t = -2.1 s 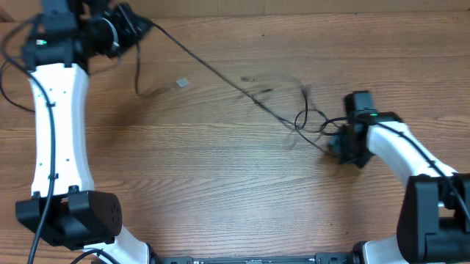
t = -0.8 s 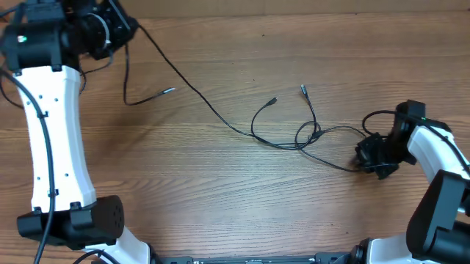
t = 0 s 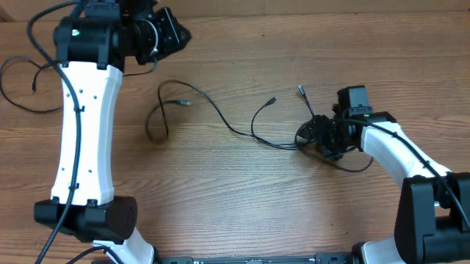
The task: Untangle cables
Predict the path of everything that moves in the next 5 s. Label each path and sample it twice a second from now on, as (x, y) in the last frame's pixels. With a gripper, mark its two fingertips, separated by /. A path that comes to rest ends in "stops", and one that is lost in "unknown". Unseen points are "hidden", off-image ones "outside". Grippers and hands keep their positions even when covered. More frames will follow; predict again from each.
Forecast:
robot's left gripper: (181, 41)/(190, 35) (202, 78)/(235, 64) (220, 113)/(247, 97) (227, 126)/(251, 109) (224, 141)/(247, 124) (204, 138)/(231, 120) (190, 148)/(216, 121) (223, 149)/(246, 123) (227, 152)/(248, 124) (239, 145)/(250, 128) (240, 138)/(249, 125)

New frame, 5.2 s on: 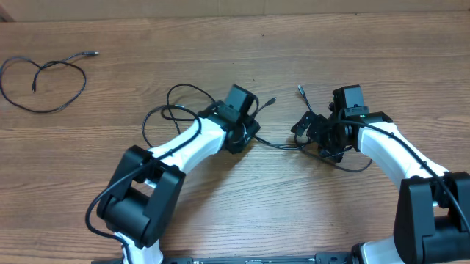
black cable with silver plugs: (219, 120) (223, 113) (221, 107) (220, 105) (219, 105) (217, 104) (215, 105) (212, 106) stops
thin black cable with dark plugs: (314, 140) (303, 142) (296, 140) (293, 140) (290, 140) (287, 139) (284, 139) (280, 139) stops
robot's left gripper: (244, 140)/(253, 129) (241, 132)/(241, 132) (241, 112)/(242, 112) (241, 110)/(241, 110) (234, 109)/(234, 109) (233, 110)/(233, 110) (226, 106)/(226, 106) (224, 109)/(224, 109) (220, 111)/(220, 111) stops
robot's right gripper: (294, 131)/(319, 149) (294, 131)/(319, 149) (294, 131)/(319, 149) (294, 131)/(319, 149) (294, 131)/(319, 149) (284, 136)/(302, 153) (260, 139)/(272, 158) (256, 150)/(264, 171) (266, 145)/(273, 167) (270, 143)/(275, 163) (274, 146)/(276, 158)

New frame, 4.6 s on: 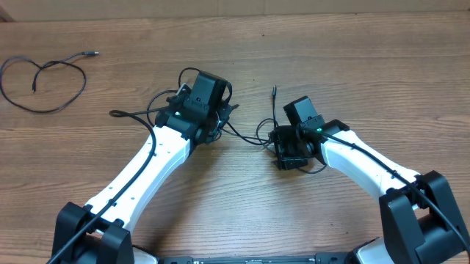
black cable with silver plugs: (210, 108) (210, 109) (188, 94) (179, 85) (193, 83) (203, 82) (202, 84) (199, 86) (199, 88) (198, 89) (201, 92)
thin black cable with dark plugs: (278, 139) (278, 139) (261, 133) (250, 130) (249, 130) (249, 131) (249, 132) (251, 135) (254, 137) (259, 142) (263, 137)
robot's left gripper: (220, 115)/(220, 115) (223, 115)/(223, 114) (204, 99)/(204, 99) (167, 77)/(168, 76) (200, 81)/(200, 80) (208, 85)/(209, 85) (205, 93)/(205, 92) (204, 109)/(204, 109) (207, 110)/(207, 109) (190, 106)/(190, 106) (196, 105)/(196, 105)
robot's right gripper: (271, 145)/(275, 161) (275, 149)/(276, 154) (316, 168)/(316, 168) (369, 165)/(369, 165) (302, 139)/(310, 147) (246, 125)/(259, 136) (219, 134)/(230, 149) (211, 135)/(225, 148) (215, 152)/(223, 158) (232, 159)/(232, 159) (240, 125)/(240, 125)

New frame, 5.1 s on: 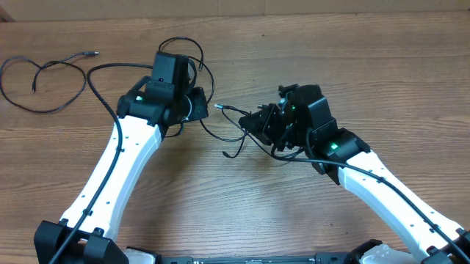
black cable with silver plugs: (202, 93) (208, 96) (209, 100) (201, 99) (194, 98) (196, 87) (196, 86) (196, 86) (196, 86) (200, 79) (115, 99)
thin black cable with dark plugs: (264, 136) (267, 131) (277, 126) (279, 135) (281, 144) stops
robot's left gripper: (199, 106)/(199, 106) (204, 111)/(204, 110) (201, 125)/(201, 125) (183, 120)/(183, 120) (180, 95)/(185, 94) (171, 102)/(204, 86) (179, 107)/(203, 82) (172, 106)/(194, 82) (180, 91)/(203, 72) (194, 81)/(194, 81) (121, 75)/(121, 75)
robot's right gripper: (243, 121)/(243, 121) (259, 104)/(259, 104) (285, 98)/(285, 98) (342, 115)/(342, 115) (334, 128)/(348, 154) (332, 132)/(351, 162) stops

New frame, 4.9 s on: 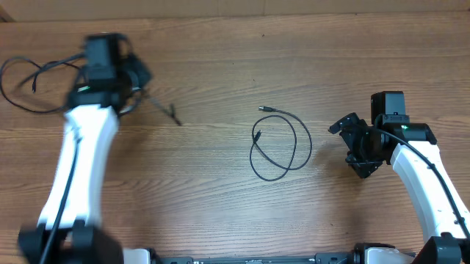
black cable with silver plugs: (128, 92) (33, 147) (26, 169) (28, 172) (30, 175) stops
robot's left gripper: (139, 72)/(139, 72) (17, 135)/(17, 134) (4, 161)/(4, 161) outside/(8, 151) (12, 171)/(30, 137) (105, 107)/(126, 81) (204, 110)/(235, 97) (237, 146)/(262, 126) (243, 164)/(266, 139) (251, 173)/(275, 149) (251, 180)/(274, 156)

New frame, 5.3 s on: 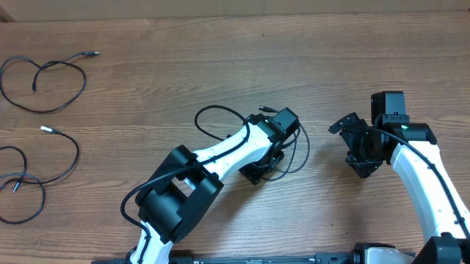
thin black cable with dark plugs: (280, 144) (272, 145) (233, 134) (160, 100) (118, 81) (98, 71) (111, 74) (123, 76) (133, 78) (127, 81) (123, 82)
robot's left gripper: (253, 179)/(267, 164) (249, 172)/(249, 172) (199, 125)/(199, 124) (116, 92)/(116, 92) (61, 42)/(61, 42) (87, 47)/(87, 47) (126, 62)/(126, 62) (169, 44)/(170, 44) (103, 78)/(105, 74) (99, 103)/(111, 85) (95, 108)/(115, 81)

